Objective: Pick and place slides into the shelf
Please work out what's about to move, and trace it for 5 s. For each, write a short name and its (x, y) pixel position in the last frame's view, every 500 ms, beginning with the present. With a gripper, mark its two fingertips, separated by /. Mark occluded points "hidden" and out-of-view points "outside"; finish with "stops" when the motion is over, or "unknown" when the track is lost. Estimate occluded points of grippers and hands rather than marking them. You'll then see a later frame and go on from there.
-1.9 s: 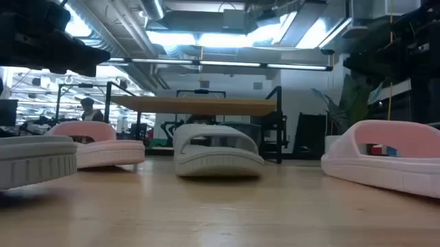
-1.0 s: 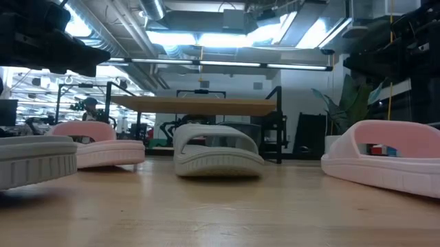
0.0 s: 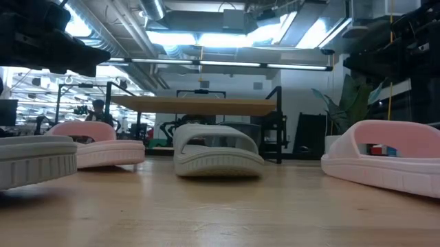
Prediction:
robot's left gripper: (109, 57)/(109, 57) (109, 57)/(109, 57) (109, 57)/(109, 57) (109, 57)/(109, 57) (109, 57)/(109, 57) (109, 57)/(109, 57) (111, 57)/(111, 57) (109, 26)/(109, 26) (117, 31)/(117, 31) (118, 11)/(118, 11) outside
robot's right gripper: (346, 62)/(344, 64) (346, 62)/(344, 64) (346, 62)/(344, 64) (346, 62)/(344, 64) (346, 62)/(344, 64) (346, 62)/(344, 64) (346, 62)/(344, 64) (355, 36)/(351, 40) (351, 24)/(351, 25) (345, 8)/(345, 8) outside

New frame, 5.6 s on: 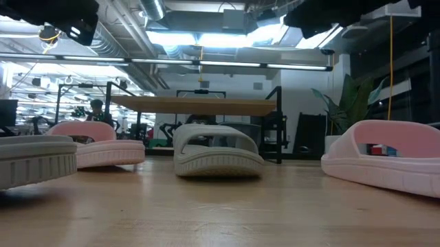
robot's left gripper: (96, 8)/(96, 8) (86, 14)/(86, 14) (81, 41)/(81, 41) (76, 46)/(76, 46) (75, 43)/(75, 43) (69, 3)/(69, 3) outside outside outside outside outside
robot's right gripper: (287, 19)/(284, 22) (258, 56)/(254, 57) (220, 83)/(219, 82) (232, 63)/(228, 65) (224, 55)/(223, 60) (202, 21)/(203, 26) (223, 6)/(223, 6) (231, 14)/(231, 15) outside outside outside

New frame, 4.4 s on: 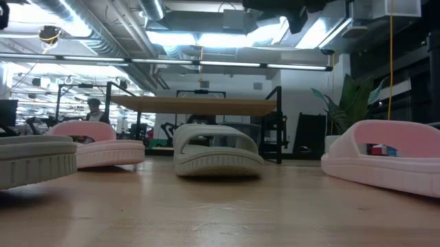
robot's right gripper: outside/(243, 0) (244, 0)/(244, 1) outside/(244, 0) outside outside outside outside stops

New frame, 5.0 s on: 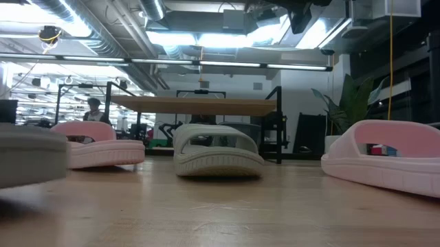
grey slide sandal: (26, 156) (33, 160) (33, 160) (33, 162) (37, 167) (40, 168) (41, 168) (41, 169) (45, 160) (54, 116) (64, 53)

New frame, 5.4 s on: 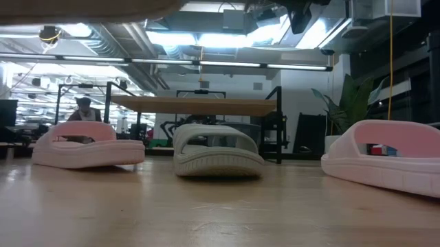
grey slide sandal: (72, 2) (120, 17) (155, 31) (152, 40) (150, 50) (149, 59) (151, 64) (152, 69) (148, 74) (148, 76) (148, 78)
robot's left gripper: outside outside (137, 17)/(137, 17) (144, 8)/(144, 8) (143, 34)/(143, 34) (135, 46)/(135, 46) (135, 51)/(135, 52) (143, 58)/(143, 58) (138, 63)/(138, 63) (138, 67)/(138, 68) (139, 71)/(139, 71)

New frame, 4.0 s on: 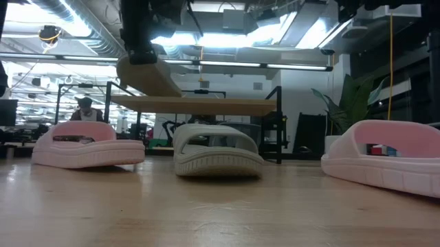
grey slide sandal: (148, 74) (148, 76) (148, 78) (147, 80) (145, 80) (145, 81) (142, 83) stops
robot's left gripper: (138, 63)/(138, 63) (138, 67)/(138, 68) (139, 71)/(139, 71) (139, 71)/(139, 71) (138, 72)/(138, 72) (136, 73)/(136, 76) (135, 73)/(135, 78) (134, 74)/(133, 81) (134, 74)/(132, 82) (133, 66)/(131, 73) (132, 34)/(133, 40)
robot's right gripper: outside outside outside outside outside/(325, 0) (327, 2)/(326, 3) (327, 2)/(326, 3) (327, 3)/(326, 4) (327, 3)/(326, 4) (327, 3)/(326, 4) (323, 8)/(322, 9)

